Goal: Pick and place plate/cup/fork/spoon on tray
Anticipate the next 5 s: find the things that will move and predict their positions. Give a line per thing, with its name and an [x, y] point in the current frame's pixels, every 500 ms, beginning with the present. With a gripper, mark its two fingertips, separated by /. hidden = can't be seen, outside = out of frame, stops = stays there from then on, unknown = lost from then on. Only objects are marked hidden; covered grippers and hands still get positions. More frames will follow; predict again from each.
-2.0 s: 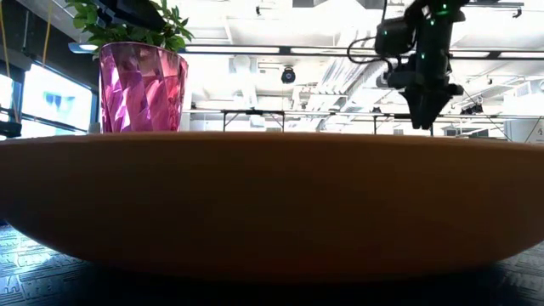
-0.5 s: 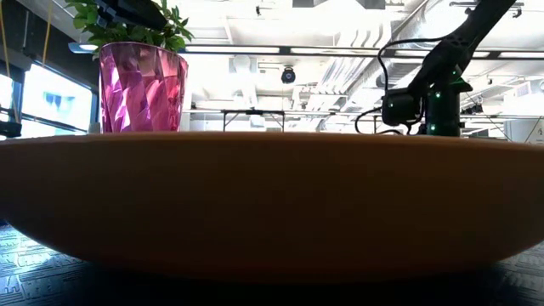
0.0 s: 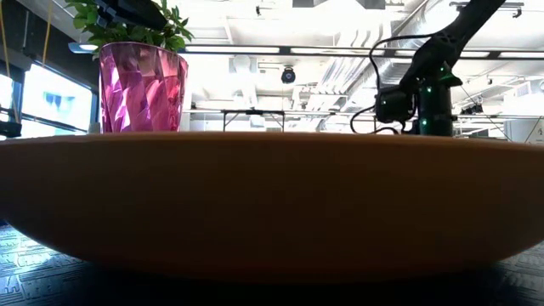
fork with wooden handle: hidden hidden [444, 127] [462, 76] [500, 116] hidden hidden hidden hidden hidden hidden
orange-brown plate: [272, 201] [272, 201] [272, 201] [272, 201] [272, 201] [272, 201] [272, 201] [270, 202] [261, 201] stops
robot's right gripper: [436, 193]/[438, 193] [418, 160]/[419, 161] [428, 130]/[429, 131] [435, 90]/[437, 91] [465, 132]/[468, 132] [532, 172]/[537, 173] outside outside [533, 228]/outside [540, 132]/outside outside

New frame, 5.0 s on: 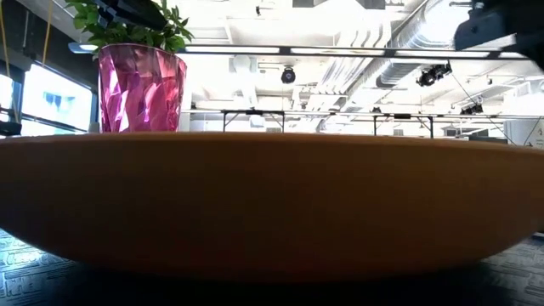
spoon with wooden handle: hidden hidden hidden hidden hidden [529, 124] [513, 122] hidden hidden hidden hidden
robot's right gripper: outside outside outside outside outside outside [517, 127]/[519, 127] outside outside outside outside

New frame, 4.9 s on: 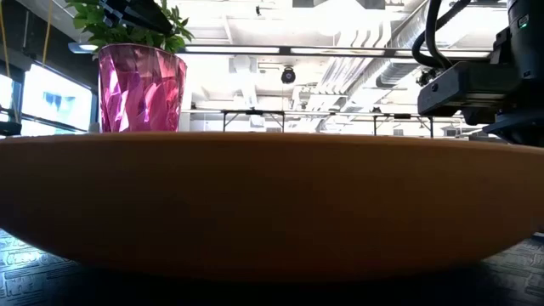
robot's left gripper: [170, 29]/[173, 26] [170, 29]/[173, 26] [172, 22]/[174, 17] outside outside [113, 12]/outside [123, 27]/[115, 15] stops
robot's right gripper: outside outside [498, 140]/[516, 144] [374, 11]/[380, 21] outside outside outside outside outside outside [459, 61]/[454, 67]

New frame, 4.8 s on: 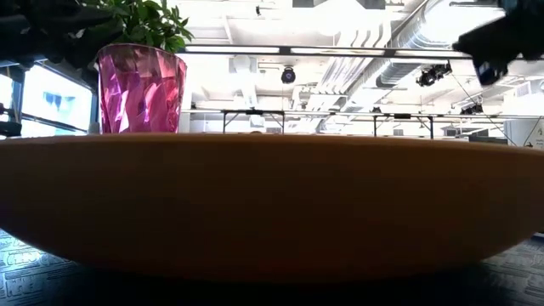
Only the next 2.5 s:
robot's right gripper: [460, 40]/[455, 46] [458, 66]/[453, 72] stops

